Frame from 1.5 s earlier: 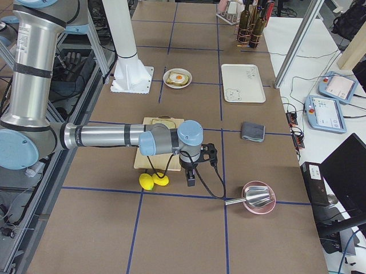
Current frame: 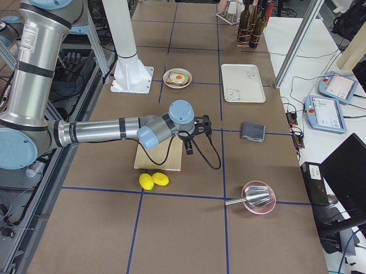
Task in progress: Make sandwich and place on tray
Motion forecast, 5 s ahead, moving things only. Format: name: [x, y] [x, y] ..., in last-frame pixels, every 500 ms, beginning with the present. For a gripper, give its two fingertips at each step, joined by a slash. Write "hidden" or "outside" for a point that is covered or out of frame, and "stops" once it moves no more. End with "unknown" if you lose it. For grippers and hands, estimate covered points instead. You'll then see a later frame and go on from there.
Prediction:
robot's right gripper: [187, 132]/[189, 149] [181, 122]/[181, 138] [172, 122]/[171, 137] [164, 126]/[163, 138] [159, 130]/[159, 138] [157, 131]/[157, 138] [156, 130]/[156, 137] [155, 131]/[155, 136] [155, 132]/[155, 137] [154, 135]/[154, 136] [154, 133]/[154, 134]

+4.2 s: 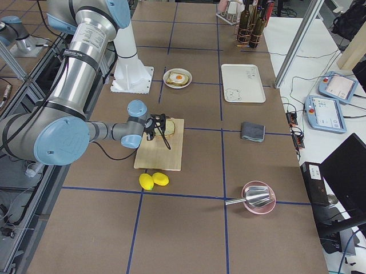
plain bread slice: [164, 126] [164, 126] [164, 126] [166, 118] [172, 102] [178, 88] [178, 82] [179, 76] stops
robot's right gripper: [154, 133]/[154, 137] [154, 134]/[154, 135] [155, 131]/[155, 132] [157, 123]/[157, 123] [163, 108]/[163, 109] [171, 90]/[171, 91] [175, 75]/[175, 76] [172, 75]/[172, 76] [170, 76]/[170, 77] [170, 74]/[169, 79] [175, 71]/[173, 83]

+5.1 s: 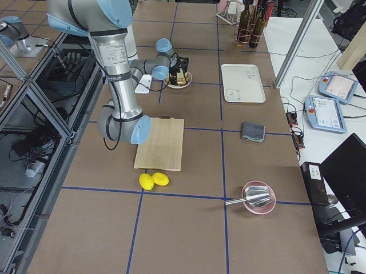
robot's left gripper: outside outside outside outside [212, 2]/[206, 4] [207, 21]/[203, 23] [197, 42]/[195, 43] [191, 56]/[189, 57] [183, 66]/[183, 68] [181, 70]/[181, 72] [181, 71]/[181, 72]
robot's right gripper: [179, 73]/[177, 85] [193, 84]/[194, 95] [204, 106]/[210, 118] [196, 141]/[204, 157] [182, 161]/[187, 178] [178, 163]/[182, 182] stops

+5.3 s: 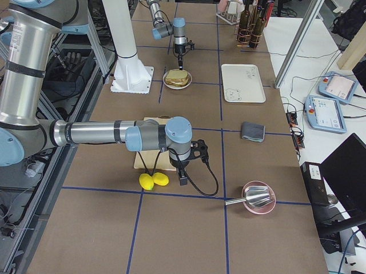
plain bread slice: [177, 75] [180, 75] [183, 75] [190, 69] [200, 66] [214, 67] [229, 68] [236, 72] [242, 77] stops
round white plate: [177, 79] [178, 79] [180, 79] [187, 72] [197, 69] [211, 70] [226, 72] [234, 75] [240, 79] stops
bread slice with fried egg: [177, 80] [179, 80] [182, 80] [189, 73] [198, 70] [213, 71] [228, 72] [235, 76] [241, 80] stops
robot's left gripper: [181, 71]/[181, 72] [182, 72]/[181, 72] [181, 72]/[181, 72] [184, 68]/[184, 68] [196, 60]/[196, 60] [214, 60]/[214, 61] [231, 64]/[231, 65] [238, 68]/[238, 69] [239, 70]/[239, 71] [239, 70]/[239, 71] [242, 61]/[243, 65]

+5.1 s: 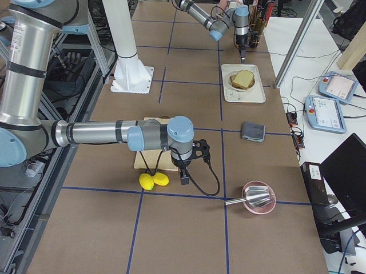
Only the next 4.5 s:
robot's left gripper: [240, 56]/[241, 61] [226, 42]/[224, 45] [216, 24]/[212, 28] [211, 6]/[206, 11] outside outside stops

